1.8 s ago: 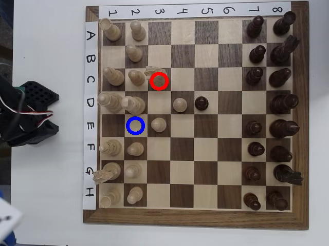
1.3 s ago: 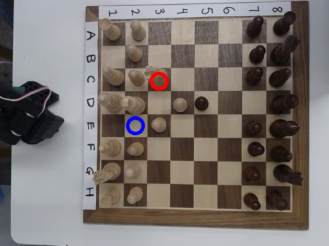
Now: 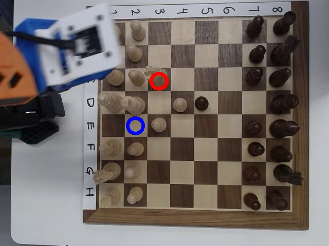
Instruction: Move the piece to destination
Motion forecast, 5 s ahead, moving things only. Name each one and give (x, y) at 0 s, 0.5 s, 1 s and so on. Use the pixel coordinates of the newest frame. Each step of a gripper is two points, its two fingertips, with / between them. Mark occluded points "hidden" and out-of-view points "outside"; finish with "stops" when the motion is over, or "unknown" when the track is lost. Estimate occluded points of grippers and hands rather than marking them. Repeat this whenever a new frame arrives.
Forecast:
gripper: (118, 50)/(118, 51) (126, 53)/(126, 53) (132, 57)/(132, 63) (147, 58)/(149, 78) (148, 68)/(150, 91) (149, 67)/(151, 89) (143, 68)/(146, 92) (135, 69)/(138, 93) (137, 47)/(142, 72) (142, 48)/(147, 69) (151, 56)/(155, 78)

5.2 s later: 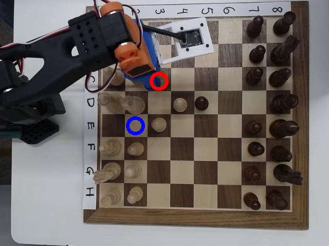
white wooden chess knight: (156, 75) (156, 75) (157, 75) (158, 76) (158, 76) (158, 76) (160, 70) (167, 63) (171, 83) (149, 131) (128, 141)
gripper: (151, 58)/(154, 80) (150, 61)/(153, 82) (153, 63)/(156, 83) (153, 66)/(154, 76) (154, 68)/(155, 76) (152, 68)/(152, 77) (154, 62)/(155, 71) (167, 49)/(168, 60) (187, 71)/(187, 84) (171, 133)/(168, 144) (135, 134)/(131, 144)

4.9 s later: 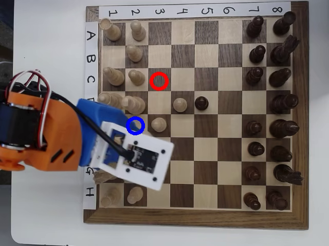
white wooden chess knight: (130, 142) (118, 138) (111, 127) (109, 124) (115, 122) hidden hidden hidden hidden (129, 125) (129, 125)
gripper: (141, 136)/(137, 146) (120, 130)/(116, 139) (116, 122)/(113, 132) (117, 121)/(114, 131) (124, 119)/(122, 128) (130, 119)/(127, 128) (131, 120)/(129, 128) (132, 120)/(129, 129) (133, 121)/(130, 129) (133, 121)/(129, 134) (131, 120)/(127, 135)

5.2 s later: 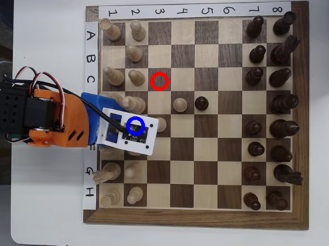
gripper: (130, 120)/(126, 135) (130, 120)/(126, 135) (130, 120)/(126, 136) (129, 120)/(126, 132) (112, 171)/(111, 173) (31, 245)/(31, 245) outside (2, 220)/(1, 221) (12, 209)/(12, 210) (18, 199)/(18, 199) (18, 199)/(18, 199)

